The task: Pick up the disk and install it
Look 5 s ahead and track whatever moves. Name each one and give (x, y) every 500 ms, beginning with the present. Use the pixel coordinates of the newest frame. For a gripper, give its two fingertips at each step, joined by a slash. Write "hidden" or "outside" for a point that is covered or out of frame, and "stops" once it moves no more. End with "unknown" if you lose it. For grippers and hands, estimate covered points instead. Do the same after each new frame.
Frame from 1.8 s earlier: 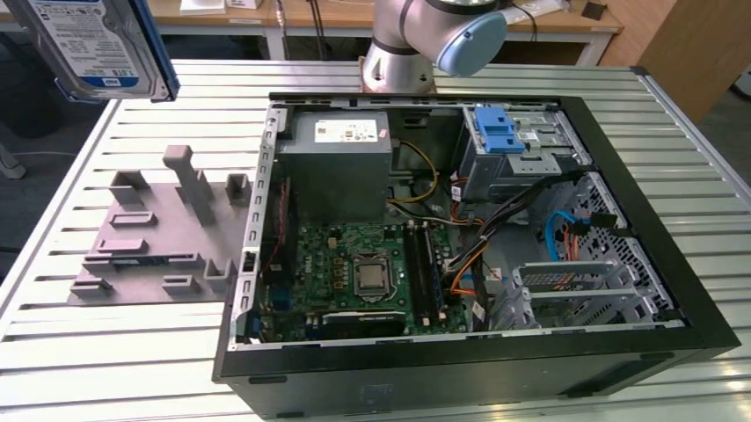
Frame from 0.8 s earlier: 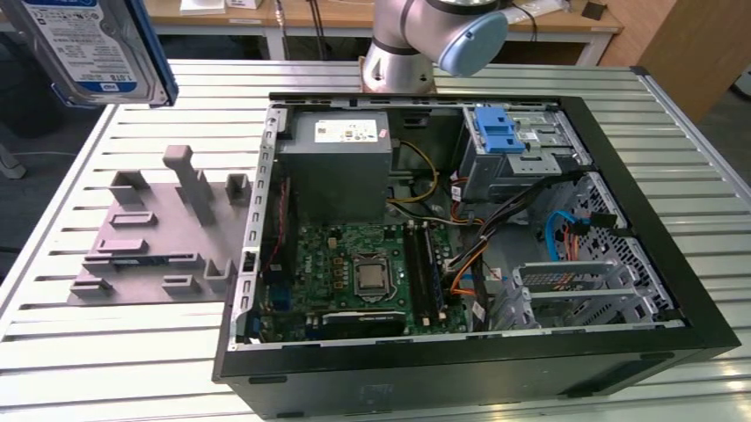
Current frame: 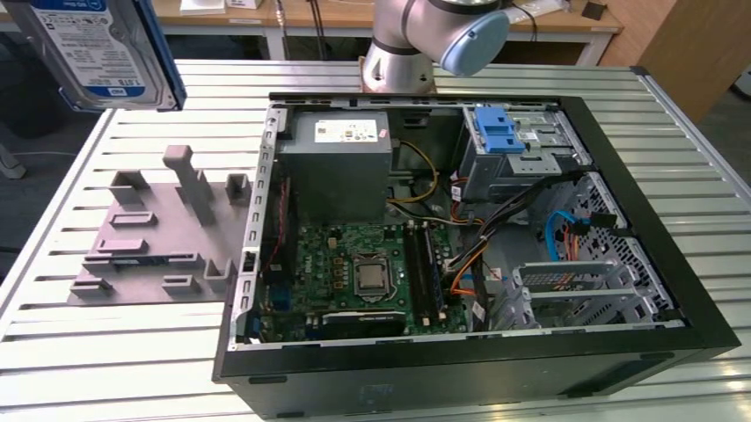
hard disk in blue caddy: (97, 40) (112, 41) (127, 42) (143, 43) (160, 43) (176, 44) (192, 45) (208, 45) (224, 46) (240, 46) (252, 46)
gripper: outside/(30, 7) outside/(47, 8) outside/(64, 9) outside/(83, 11) outside/(100, 12) outside/(119, 13) outside/(137, 14) outside/(156, 14) outside/(174, 15) (199, 0)/(192, 16) (214, 1)/(208, 16)

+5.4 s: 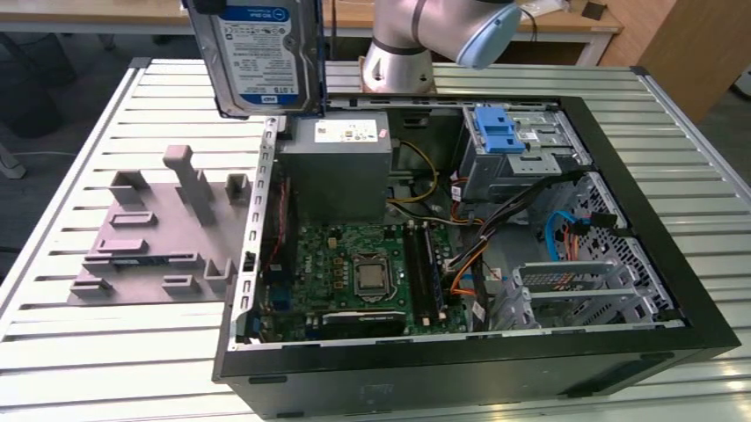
hard disk in blue caddy: (262, 46) (271, 47) (279, 47) (285, 47) (289, 47) (296, 47) (303, 48) (310, 49) (316, 50) (319, 55) (322, 61)
gripper: (223, 1)/(217, 16) (233, 1)/(228, 17) (241, 2)/(237, 17) (247, 2)/(242, 18) (252, 3)/(247, 18) (255, 3)/(251, 19) (261, 4)/(257, 19) (272, 4)/(269, 20) (281, 5)/(278, 21) (283, 9)/(280, 25) (284, 17)/(281, 34)

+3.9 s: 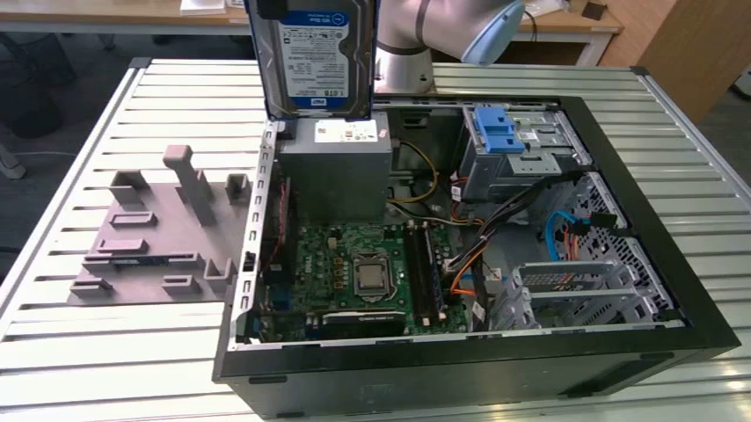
hard disk in blue caddy: (316, 49) (319, 54) (322, 60) (324, 65) (333, 69) (349, 71) (360, 71) (371, 73) (379, 73) (386, 74) (391, 74)
gripper: (280, 5)/(277, 21) (282, 8)/(280, 24) (284, 15)/(281, 32) (285, 23)/(283, 41) (295, 28)/(293, 46) (312, 30)/(311, 47) (324, 30)/(323, 48) (333, 31)/(333, 49) (342, 31)/(343, 49) (350, 32)/(351, 49) (355, 32)/(356, 50)

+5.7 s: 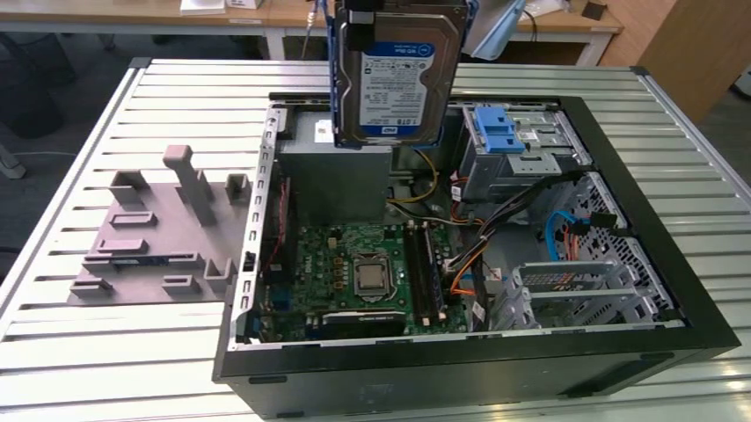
hard disk in blue caddy: (395, 74) (399, 75) (405, 75) (414, 75) (419, 80) (423, 86) (426, 98) (429, 111) (445, 120) (459, 128) (469, 138)
gripper: (359, 33)/(361, 51) (364, 34)/(365, 51) (370, 34)/(372, 52) (380, 35)/(382, 52) (385, 36)/(388, 53) (387, 43)/(389, 62) (389, 55)/(392, 75) (392, 69)/(395, 91) (406, 78)/(410, 100) (425, 82)/(430, 104) (430, 92)/(435, 115)

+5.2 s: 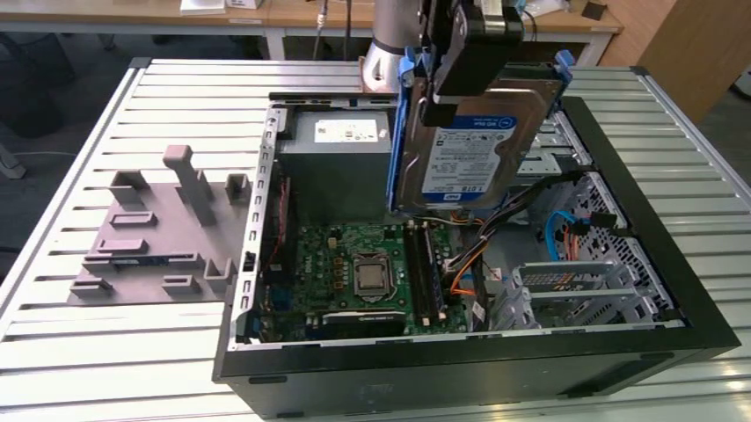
hard disk in blue caddy: (471, 143) (475, 155) (481, 165) (488, 177) (499, 186) (511, 195) (522, 203) (530, 209) (544, 210) (558, 213) (573, 216)
gripper: (431, 98)/(437, 121) (434, 109)/(440, 134) (439, 121)/(445, 147) (447, 133)/(453, 159) (458, 140)/(466, 168) (473, 149)/(481, 177) (480, 160)/(489, 190) (490, 165)/(500, 194) (503, 166)/(513, 195) (520, 167)/(531, 197) (535, 173)/(547, 202)

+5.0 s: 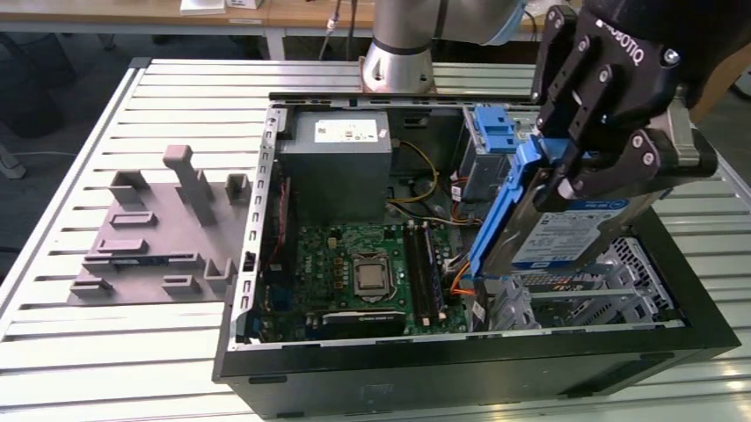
hard disk in blue caddy: (573, 216) (586, 219) (595, 220) (603, 221) (610, 221) (615, 222) (621, 223) (627, 225) (625, 229) (623, 232) (620, 233)
gripper: (535, 173)/(547, 202) (550, 177)/(563, 207) (562, 178)/(575, 208) (572, 179)/(587, 208) (582, 180)/(596, 209) (587, 181)/(602, 210) (593, 182)/(608, 211) (601, 184)/(617, 213) (602, 187)/(617, 216) (601, 191)/(616, 219) (599, 193)/(614, 221)

